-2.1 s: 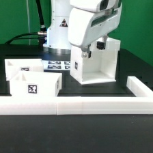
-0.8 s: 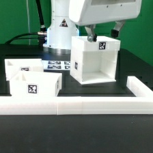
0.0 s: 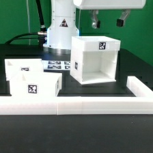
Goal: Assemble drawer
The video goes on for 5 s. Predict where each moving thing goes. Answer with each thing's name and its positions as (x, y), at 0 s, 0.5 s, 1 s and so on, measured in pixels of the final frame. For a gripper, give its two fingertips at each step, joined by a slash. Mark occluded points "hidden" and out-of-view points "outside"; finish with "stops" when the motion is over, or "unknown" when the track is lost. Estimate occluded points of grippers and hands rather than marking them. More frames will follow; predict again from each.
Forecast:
white drawer housing: (95, 59) (95, 59) (94, 59) (94, 59) (93, 60) (92, 61) (93, 63) (99, 69) (103, 73) (104, 72) (101, 71)
gripper: (98, 27)/(118, 26) (97, 28)/(117, 27) (101, 40)/(120, 38) (103, 44)/(116, 43) (109, 43)/(110, 43) (109, 43)/(110, 43) (109, 45)/(110, 45) (117, 51)/(119, 50) (123, 54)/(125, 54) stops

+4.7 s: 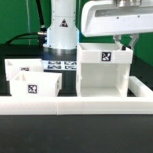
white drawer housing: (104, 72) (99, 70) (104, 69) (108, 69) (115, 69) (120, 71) (123, 73) (124, 74) stops
gripper: (125, 53)/(127, 53) (123, 53)/(125, 53) (126, 52)/(127, 52) (125, 52)/(126, 52) (122, 53)/(123, 53) (125, 56)/(126, 57) (131, 59)/(132, 59) (133, 59)/(134, 59) (128, 56)/(140, 59) (117, 37)/(138, 35) (106, 45)/(132, 45)

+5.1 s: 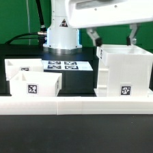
white drawer with knob: (35, 86) (35, 86) (35, 86) (35, 86) (35, 86) (35, 86) (35, 86) (35, 86) (32, 86) (30, 86) (31, 83)
gripper: (98, 45)/(126, 44) (86, 45)/(115, 41) (55, 51)/(83, 46) (44, 56)/(72, 52) (36, 65)/(64, 64) (36, 70)/(63, 69) (37, 84)/(63, 84) (39, 88)/(64, 87) (49, 88)/(54, 88) (51, 88)/(52, 88) (49, 80)/(51, 80)

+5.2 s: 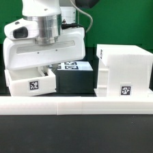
white drawer with knob: (31, 82) (39, 82) (53, 83) (67, 85) (72, 87) (76, 88) (81, 89) (85, 89) (88, 89) (91, 89) (92, 89)
gripper: (47, 80)/(48, 79) (50, 79)/(51, 79) (49, 80)/(50, 79) (59, 81)/(59, 80) (62, 82)/(62, 82) (68, 83)/(68, 82) (70, 85)/(70, 85) (73, 86)/(73, 85) (77, 86)/(77, 85) (79, 86)/(79, 85) (80, 86)/(79, 85)

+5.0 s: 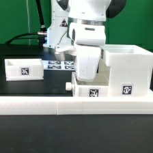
white drawer with knob: (92, 89) (95, 89) stops
gripper: (80, 86)/(79, 85) (82, 86)/(81, 85) (82, 89)/(80, 82) (84, 83)/(82, 75) (74, 68)/(73, 60) (55, 73)/(55, 65) (52, 82)/(50, 72) (65, 89)/(63, 78) (64, 90)/(62, 79) (63, 91)/(61, 80) (66, 92)/(66, 82)

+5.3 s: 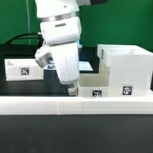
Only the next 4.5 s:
white drawer with knob: (94, 90) (96, 90) (97, 90) (102, 90) (112, 90) (118, 90) stops
gripper: (73, 93)/(71, 83) (74, 93)/(74, 82) (76, 93)/(74, 83) (80, 94)/(77, 84) (89, 93)/(84, 84) (99, 93)/(92, 83) (74, 90)/(71, 81) (51, 69)/(53, 64) (45, 62)/(51, 58) (40, 61)/(54, 57)

